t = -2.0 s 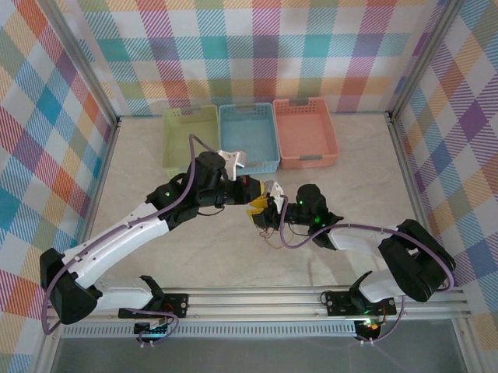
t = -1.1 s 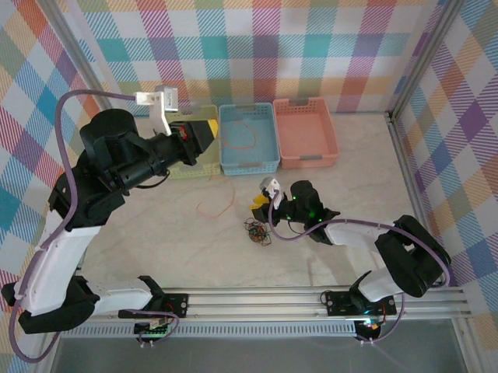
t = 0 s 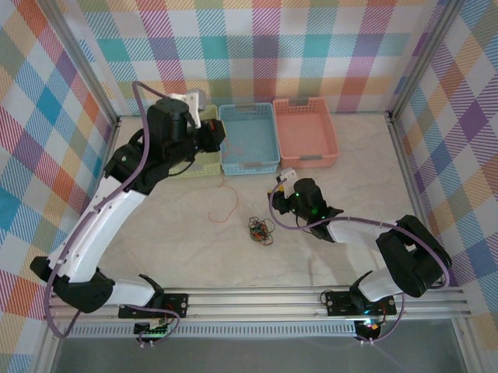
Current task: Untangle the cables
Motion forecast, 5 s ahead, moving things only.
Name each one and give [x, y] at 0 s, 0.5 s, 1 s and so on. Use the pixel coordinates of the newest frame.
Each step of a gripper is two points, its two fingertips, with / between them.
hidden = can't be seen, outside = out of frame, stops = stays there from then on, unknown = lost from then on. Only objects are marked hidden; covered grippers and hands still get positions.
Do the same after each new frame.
red cable: [226, 186] [240, 118] [248, 133] [256, 148] stops
robot's left gripper: [221, 126]/[221, 126] [221, 58]/[221, 58] [253, 103]/[253, 103] [234, 133]/[246, 129] [225, 178]/[235, 175] [230, 196]/[238, 195] [227, 191]/[236, 189] [225, 190]/[234, 188] stops
robot's right gripper: [269, 192]/[278, 188] [270, 191]/[279, 187] [270, 191]/[279, 187] [270, 191]/[278, 187] [263, 196]/[270, 191] [256, 206]/[263, 199] [252, 214]/[258, 207] [251, 216]/[256, 209] [251, 216]/[255, 210] [247, 220]/[251, 212] [249, 217]/[251, 214]

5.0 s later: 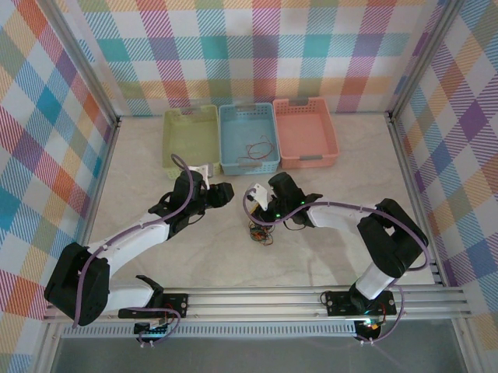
black cable: [261, 229] [260, 228] [262, 223] [264, 217] [265, 213] [265, 216] [265, 217] [264, 216] [265, 215] [267, 212] [268, 209]
tangled multicoloured cable bundle: [261, 232] [261, 233] [263, 228] [264, 222] [265, 218] [265, 223] [265, 225] [264, 225] stops
robot's left gripper: [223, 190]/[232, 188] [230, 195]/[238, 194] [250, 198]/[258, 199] [255, 202]/[263, 206] [252, 203]/[261, 208] [252, 200]/[262, 205] [256, 198]/[263, 201] [259, 195]/[259, 195] [251, 190]/[256, 191] [259, 199]/[271, 205] [263, 204]/[275, 211]
robot's right gripper: [249, 217]/[251, 214] [257, 208]/[258, 207] [262, 198]/[263, 198] [264, 195]/[265, 195] [262, 196]/[262, 196] [261, 197]/[261, 196] [261, 195]/[262, 194] [260, 199]/[260, 198] [266, 191]/[266, 191] [270, 187]/[271, 187] [272, 186]/[273, 186]

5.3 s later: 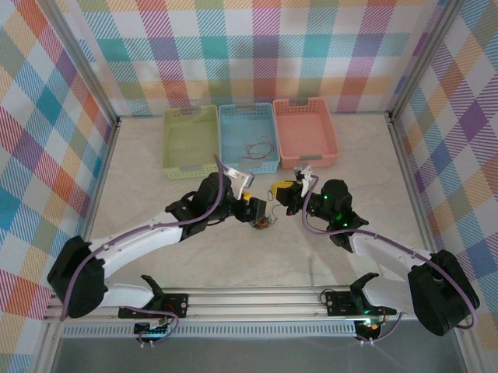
black cable: [269, 207] [269, 207] [269, 207] [268, 205] [268, 205] [276, 207] [282, 211] [286, 227] [279, 216] [272, 208] [270, 213]
robot's left gripper: [251, 196]/[266, 204] [259, 200]/[271, 206] [265, 197]/[274, 200] [263, 196]/[264, 196] [257, 197]/[258, 197] [266, 211]/[266, 211] [281, 228]/[281, 228] [282, 230]/[283, 230] [277, 204]/[277, 204] [271, 194]/[271, 194] [276, 201]/[276, 201]
robot's right gripper: [273, 186]/[273, 186] [272, 187]/[273, 186] [272, 187]/[272, 187] [277, 185]/[277, 185] [280, 185]/[281, 185] [289, 184]/[290, 184] [292, 186]/[293, 186] [288, 186]/[301, 182] [287, 188]/[299, 181] [277, 197]/[288, 185] [272, 198]/[283, 187]

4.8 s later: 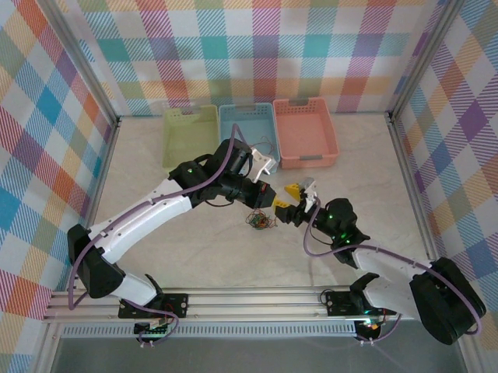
black cable: [270, 211] [271, 215] [270, 210] [267, 199] [262, 200] [264, 198] [266, 199] [269, 197] [257, 188] [227, 173] [141, 158]
tangled multicoloured cable bundle: [260, 220] [260, 220] [260, 220] [258, 221] [254, 234] [254, 235] [254, 235] [254, 234] [259, 233] [287, 215] [308, 203]
robot's left gripper: [275, 199]/[275, 199] [275, 194]/[275, 194] [275, 193]/[275, 193] [270, 187]/[271, 187] [263, 182]/[263, 182] [266, 169]/[267, 169] [277, 175]/[277, 175] [274, 171]/[274, 171] [238, 174]/[238, 174] [149, 161]/[149, 161] [109, 138]/[109, 138]
robot's right gripper: [273, 200]/[285, 188] [269, 199]/[279, 188] [266, 202]/[275, 190] [274, 191]/[282, 185] [269, 197]/[279, 187] [263, 212]/[269, 195] [257, 207]/[264, 193] [263, 189]/[270, 184] [284, 181]/[292, 179] [299, 182]/[308, 181] [306, 184]/[315, 185]

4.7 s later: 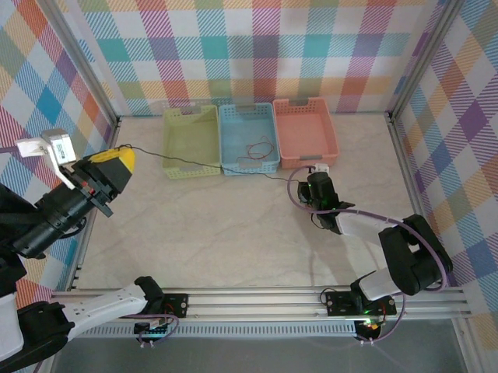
black cable: [211, 166] [94, 153] [103, 160] [188, 137] [184, 124] [160, 118] [168, 121] [180, 137] [188, 148] stops
robot's left gripper: [136, 149]/[136, 149] [74, 136]/[74, 136] [125, 129]/[126, 129] [141, 78]/[141, 78] [166, 36]/[166, 36] [151, 27]/[151, 26] [144, 7]/[144, 7] [189, 96]/[189, 96] [177, 118]/[194, 108] [175, 170]/[190, 162] [184, 171]/[194, 166]

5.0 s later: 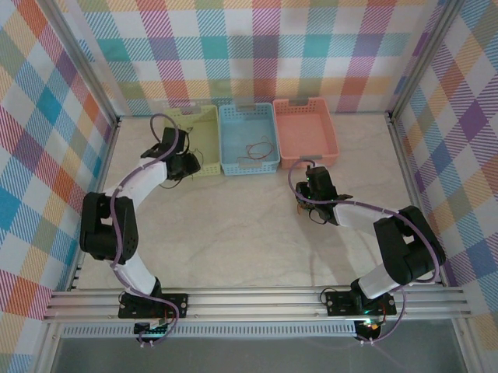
tangled multicoloured cable bundle: [307, 204] [307, 204] [307, 204] [307, 204] [307, 204] [307, 204] [307, 204] [296, 203] [283, 201] [272, 200] [267, 204]
robot's left gripper: [184, 171]/[194, 166] [184, 165]/[192, 162] [186, 163]/[190, 162] [188, 160]/[188, 160] [187, 134]/[187, 134] [187, 143]/[199, 139] [240, 181]/[251, 180] [250, 192]/[260, 191] [251, 196]/[261, 195] [254, 197]/[265, 198] [254, 196]/[266, 201]
robot's right gripper: [300, 187]/[306, 188] [299, 188]/[305, 189] [298, 188]/[304, 189] [298, 188]/[304, 189] [297, 189]/[304, 189] [297, 188]/[303, 189] [303, 182]/[310, 183] [303, 187]/[306, 188] [297, 186]/[298, 186] [270, 188]/[270, 188] [268, 186]/[268, 186]

